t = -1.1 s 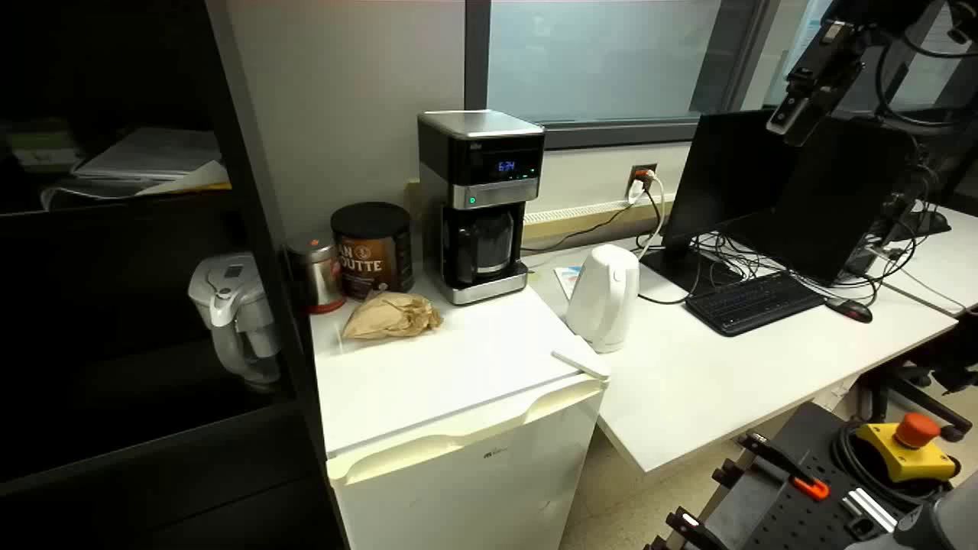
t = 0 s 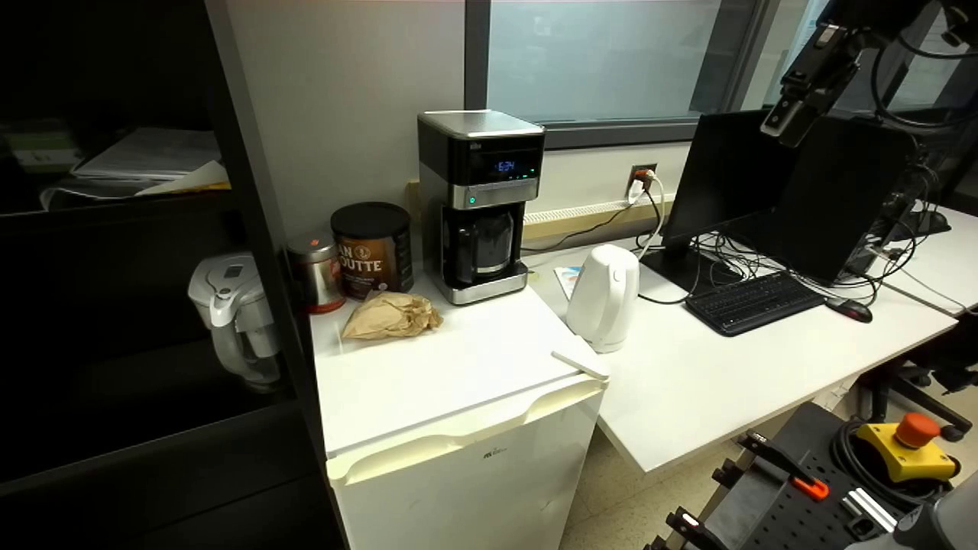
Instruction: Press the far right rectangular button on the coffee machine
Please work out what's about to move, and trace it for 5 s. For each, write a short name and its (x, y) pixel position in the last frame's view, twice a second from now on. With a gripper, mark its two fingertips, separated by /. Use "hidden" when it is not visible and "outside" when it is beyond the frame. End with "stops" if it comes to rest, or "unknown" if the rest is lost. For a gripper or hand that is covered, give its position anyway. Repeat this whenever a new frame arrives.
gripper: (788, 145)/(769, 136) (739, 152)/(719, 160) (693, 159)/(672, 183) (642, 178)/(632, 192) (616, 186)/(616, 186) (601, 178)/(601, 178) (577, 174)/(576, 174) (562, 174)/(561, 174) (554, 183)/(554, 183) (540, 187)/(540, 188) (532, 189)/(532, 190)

